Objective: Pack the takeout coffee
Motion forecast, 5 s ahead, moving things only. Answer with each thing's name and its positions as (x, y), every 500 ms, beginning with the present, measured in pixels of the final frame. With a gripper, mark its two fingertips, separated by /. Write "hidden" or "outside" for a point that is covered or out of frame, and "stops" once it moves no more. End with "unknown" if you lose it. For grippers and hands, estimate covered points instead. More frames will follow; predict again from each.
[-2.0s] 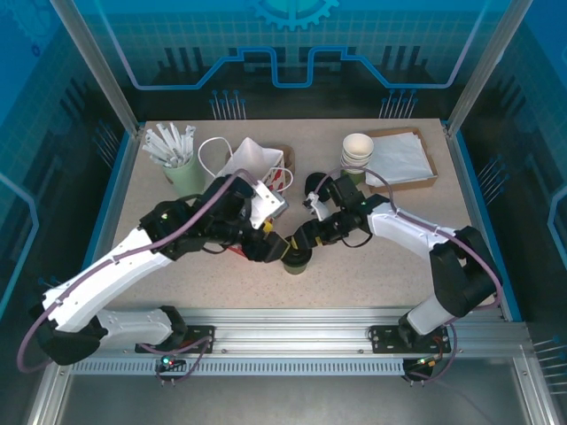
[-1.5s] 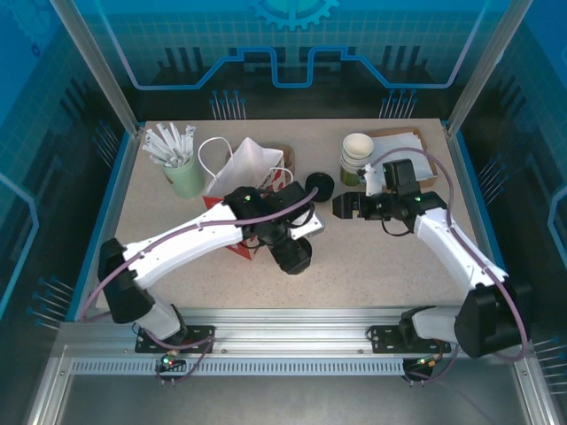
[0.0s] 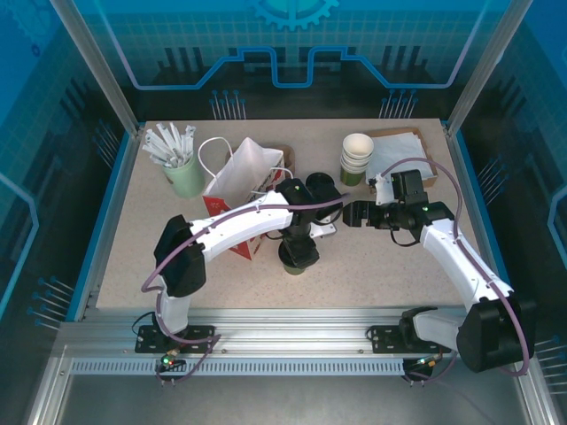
green coffee cup with black lid: (295, 256) (295, 256) (295, 256) (295, 256) (295, 256) (311, 230) (276, 153) (237, 171) (237, 183) (234, 187) (232, 191)
robot's left gripper: (290, 238)/(302, 262) (290, 240)/(301, 262) (290, 240)/(301, 262) (289, 241)/(300, 263) (290, 242)/(300, 261) (297, 221)/(308, 242) (249, 145)/(269, 162) (213, 162)/(235, 175) (224, 171)/(244, 183) (222, 174)/(242, 184) (222, 179)/(242, 188)
robot's right gripper: (345, 215)/(369, 216) (344, 219)/(368, 220) (344, 219)/(368, 220) (344, 219)/(367, 220) (343, 219)/(366, 221) (345, 209)/(370, 209) (341, 201)/(365, 199) (320, 196)/(344, 190) (318, 197)/(342, 191) (316, 200)/(340, 194) (310, 207)/(333, 198)

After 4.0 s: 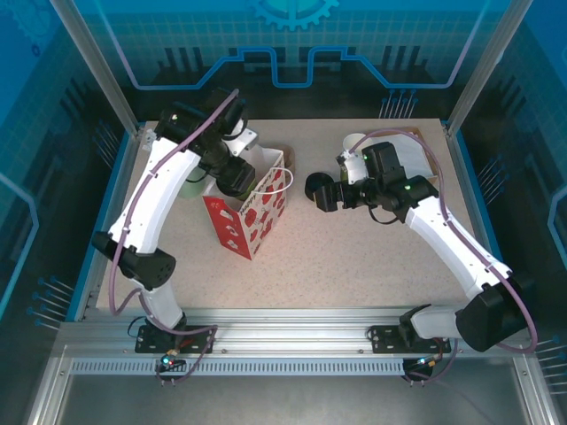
green coffee cup with black lid: (237, 183) (234, 187) (232, 191) (232, 195) (231, 199) (231, 201) stops
robot's left gripper: (224, 171)/(244, 183) (222, 174)/(242, 184) (222, 178)/(242, 188) (220, 186)/(240, 196) (221, 195)/(240, 204) (222, 196)/(241, 205) (223, 198)/(242, 206) (224, 202)/(242, 210) stops
robot's right gripper: (318, 197)/(342, 191) (316, 200)/(340, 194) (310, 207)/(333, 198) (309, 207)/(332, 198) (308, 208)/(331, 199) (308, 210)/(331, 200) (308, 210)/(331, 201) stops

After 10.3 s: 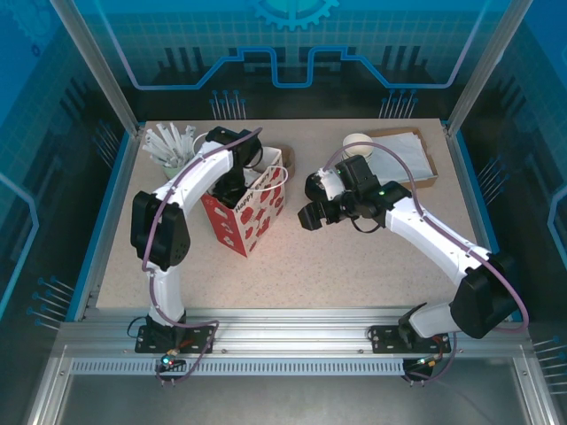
robot's left gripper: (228, 210)/(246, 218) (229, 210)/(247, 218) (229, 210)/(247, 218) (229, 208)/(250, 217) (230, 200)/(251, 210) (229, 186)/(252, 196) (228, 177)/(252, 189) (225, 155)/(251, 167) (234, 146)/(262, 154) (242, 153)/(267, 155) (242, 150)/(266, 152)
robot's right gripper: (302, 218)/(324, 208) (300, 220)/(323, 210) (299, 221)/(322, 211) (299, 221)/(322, 211) (299, 221)/(322, 211) (299, 222)/(321, 211) (299, 222)/(321, 211) (301, 220)/(324, 209) (335, 186)/(365, 178) (374, 151)/(405, 155) (381, 142)/(407, 146)

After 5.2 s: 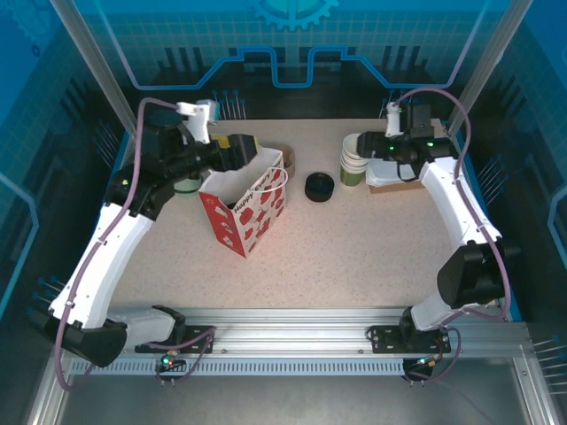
white wrapped straw: hidden (180, 150) (180, 150) (180, 150) (178, 144) (188, 134) (218, 130) (245, 135) (255, 163) (257, 168) (257, 168)
robot's left gripper: (229, 140)/(255, 141) (152, 132)/(174, 120) (175, 132)/(188, 126) (184, 132)/(189, 130) (183, 127)/(184, 127) (147, 73)/(147, 73) (188, 56)/(188, 56) (234, 105)/(234, 105) (249, 137)/(256, 136) (249, 109)/(264, 108) (267, 121)/(282, 121)
robot's right gripper: (362, 144)/(388, 146) (292, 158)/(314, 146) (288, 159)/(311, 147) (288, 161)/(310, 149) (288, 161)/(311, 150) (292, 158)/(316, 146) (314, 156)/(340, 145) (323, 160)/(349, 150) (335, 155)/(362, 149) (362, 143)/(390, 145) (387, 146)/(411, 154)

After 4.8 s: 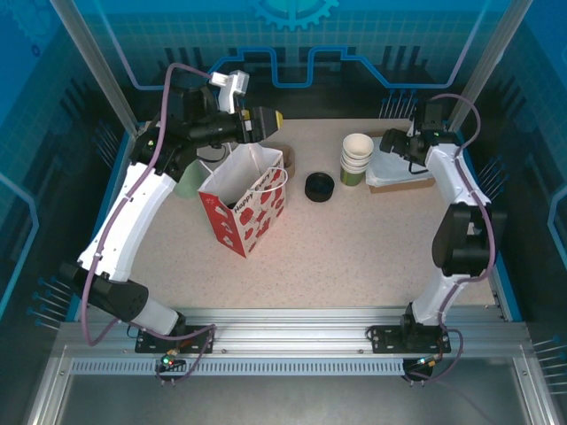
white paper napkin: (397, 158) (397, 158) (397, 158) (397, 158) (398, 156) (400, 146) (405, 127) (345, 126) (297, 130) (283, 125) (238, 123)
robot's left gripper: (267, 119)/(281, 119) (267, 124)/(282, 124) (268, 126)/(282, 126) (267, 130)/(282, 130) (268, 132)/(282, 132) (268, 132)/(282, 132) (268, 130)/(282, 129) (275, 104)/(292, 109) (276, 107)/(292, 112) (278, 109)/(278, 110) (223, 119)/(224, 119)
robot's right gripper: (387, 145)/(412, 154) (383, 154)/(404, 162) (379, 162)/(398, 168) (383, 164)/(395, 167) (386, 162)/(392, 164) (393, 154)/(395, 155) (409, 136)/(409, 136) (360, 121)/(361, 121) (313, 143)/(314, 142) (300, 155)/(316, 143) (307, 163)/(325, 147)

